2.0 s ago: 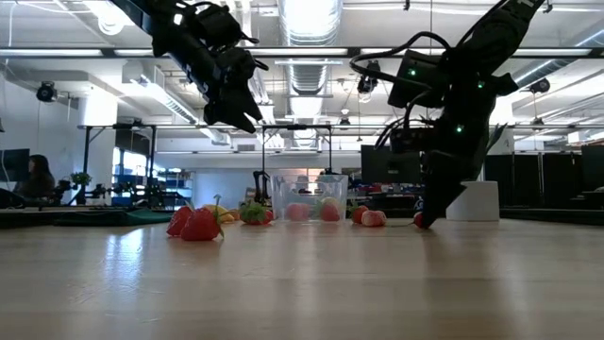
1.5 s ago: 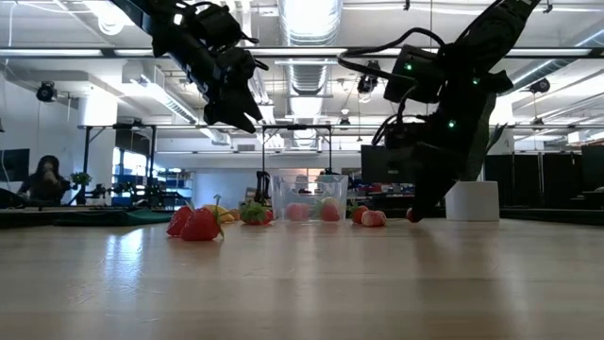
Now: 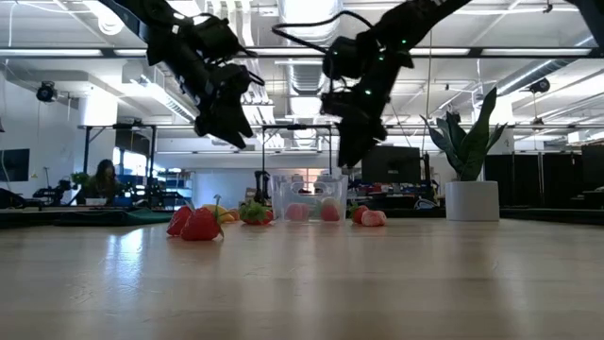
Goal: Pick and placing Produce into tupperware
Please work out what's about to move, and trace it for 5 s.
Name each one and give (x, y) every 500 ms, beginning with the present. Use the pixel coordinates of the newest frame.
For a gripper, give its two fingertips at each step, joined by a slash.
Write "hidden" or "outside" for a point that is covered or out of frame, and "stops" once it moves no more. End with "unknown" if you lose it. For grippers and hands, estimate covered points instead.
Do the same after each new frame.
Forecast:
robot's left gripper: (244, 146)/(250, 137) (220, 178)/(221, 175) (211, 203)/(206, 204) (212, 209)/(206, 212) (211, 219)/(207, 221) (207, 222)/(205, 223) (227, 192)/(227, 193) (294, 148)/(295, 148) (299, 165)/(304, 168) (271, 153)/(279, 149) (246, 154)/(254, 151)
robot's right gripper: (340, 166)/(348, 169) (387, 184)/(396, 187) (391, 174)/(402, 177) (387, 170)/(399, 173) (385, 169)/(397, 173) (384, 169)/(396, 172) (384, 169)/(397, 173) (385, 170)/(397, 172) (389, 158)/(402, 162) (380, 176)/(392, 180) (369, 205)/(376, 204)

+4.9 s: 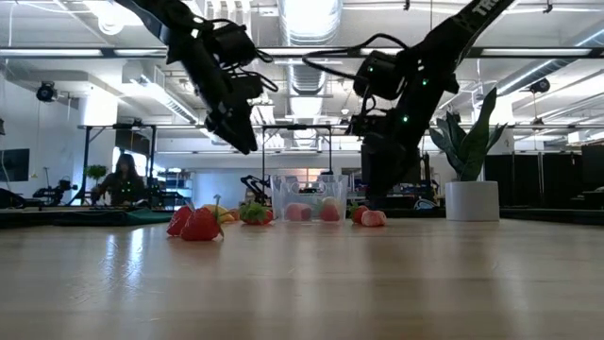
red strawberry: (360, 214) (360, 214) (360, 215) (364, 210) (356, 178) (329, 169) (312, 209) stops
yellow-orange fruit wedge: (216, 214) (216, 214) (216, 214) (216, 214) (216, 214) (216, 214) (216, 214) (216, 214) (216, 214) (215, 214) (252, 173)
robot's left gripper: (248, 153)/(255, 150) (255, 144)/(263, 140) (259, 142)/(267, 140) (259, 142)/(266, 141) (259, 143)/(266, 141) (250, 150)/(257, 149) (228, 170)/(222, 175) (222, 199)/(206, 205) (220, 206)/(203, 212) (213, 215)/(199, 220) (231, 181)/(224, 186)
robot's right gripper: (369, 199)/(377, 198) (351, 209)/(359, 207) (354, 215)/(361, 213) (360, 217)/(364, 216) (357, 159)/(362, 161) (315, 155)/(323, 158) (315, 135)/(327, 139) (355, 91)/(368, 98) (375, 118)/(391, 125) stops

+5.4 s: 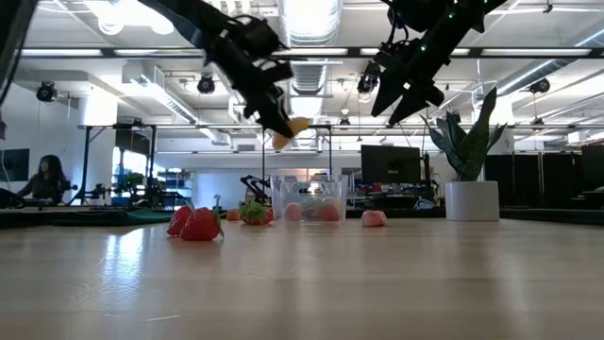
yellow-orange fruit wedge: (290, 132) (315, 166) (298, 205) (299, 211) stops
robot's left gripper: (294, 132)/(292, 135) (316, 166)/(319, 168) (281, 154)/(283, 157) (246, 151)/(248, 152) (232, 157)/(234, 160) (236, 160)/(238, 164) (239, 159)/(240, 163) stops
robot's right gripper: (373, 117)/(389, 124) (372, 116)/(388, 124) (391, 135)/(399, 142) (391, 177)/(396, 181) (385, 205)/(385, 205) (375, 213)/(370, 210) (380, 224)/(375, 220) (384, 219)/(380, 217) (384, 208)/(382, 208) (392, 219)/(390, 216) (386, 220)/(384, 217)

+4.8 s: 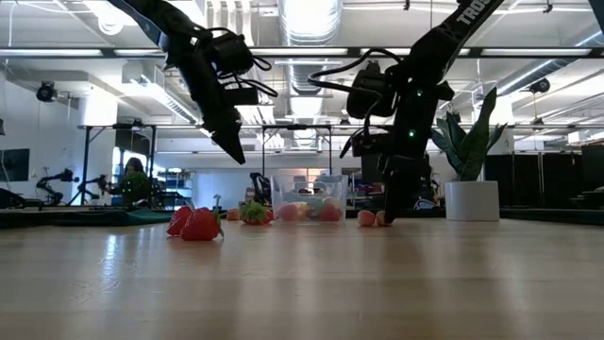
pale pink raspberry: (384, 218) (382, 218) (381, 211) (336, 144) (308, 213) stops
robot's left gripper: (241, 158)/(243, 162) (241, 158)/(242, 162) (241, 158)/(242, 162) (240, 158)/(242, 162) (239, 158)/(242, 162) (252, 176)/(249, 180) (261, 190)/(260, 193) (261, 201)/(260, 205) (262, 204)/(261, 208) (263, 210)/(262, 214) (261, 213)/(261, 217)
robot's right gripper: (389, 221)/(387, 218) (385, 220)/(384, 217) (383, 212)/(382, 212) (333, 145)/(336, 147) (320, 149)/(328, 151) (362, 135)/(371, 139) (421, 138)/(431, 142) (433, 140)/(444, 144) (415, 116)/(425, 118) (408, 90)/(417, 92) (408, 89)/(418, 90)

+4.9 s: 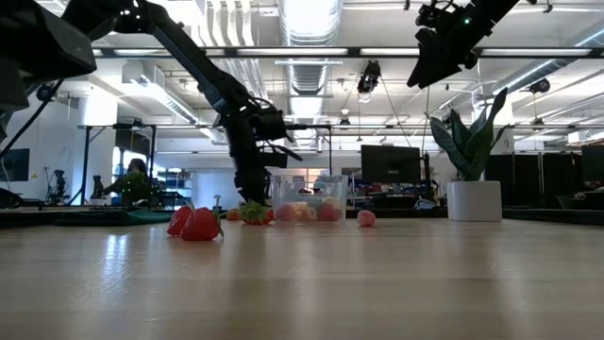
pink raspberry: (366, 218) (366, 218) (366, 218) (366, 218) (366, 218) (366, 218) (366, 218) (366, 218) (366, 218) (362, 202) (338, 153)
dark berry: hidden hidden (273, 165) (296, 169) hidden hidden hidden hidden hidden hidden hidden
robot's left gripper: (262, 213)/(261, 217) (264, 212)/(264, 214) (273, 164)/(273, 165) (295, 167)/(298, 170) (277, 156)/(280, 159) (239, 176)/(239, 180) (237, 162)/(240, 167) (232, 168)/(233, 175) stops
robot's right gripper: (407, 87)/(417, 88) (408, 89)/(418, 91) (409, 90)/(419, 91) (404, 97)/(414, 98) (395, 117)/(400, 118) (396, 182)/(394, 181) (379, 206)/(381, 203) (359, 219)/(362, 215) (368, 223)/(369, 221) (361, 209)/(363, 208) (331, 149)/(337, 149)

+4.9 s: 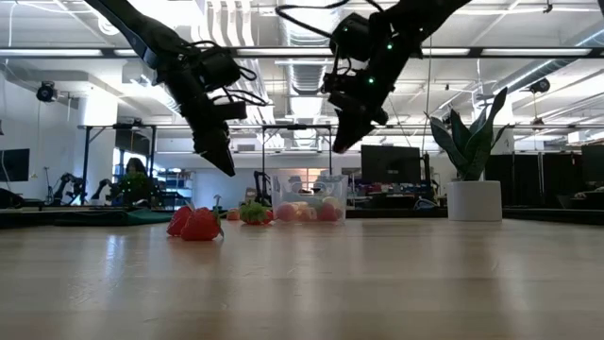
pink raspberry: (340, 147) (333, 174) (326, 202) (323, 212) stops
small orange-red fruit: (233, 215) (233, 215) (233, 215) (233, 215) (233, 215) (233, 215) (237, 206) (274, 175) hidden hidden hidden
robot's left gripper: (232, 166)/(232, 174) (229, 164)/(231, 173) (234, 178)/(240, 172) (232, 202)/(232, 201) (230, 209)/(231, 211) (233, 216)/(233, 217) (233, 215)/(233, 216) (288, 141)/(289, 141) (296, 160)/(300, 160) (249, 169)/(247, 166) (207, 167)/(197, 163)
robot's right gripper: (337, 151)/(341, 151) (319, 143)/(329, 144) (352, 127)/(361, 128) (375, 132)/(384, 133) (390, 138)/(400, 139) (396, 141)/(406, 142) (396, 141)/(405, 141) (392, 139)/(402, 140) (387, 135)/(397, 136) stops

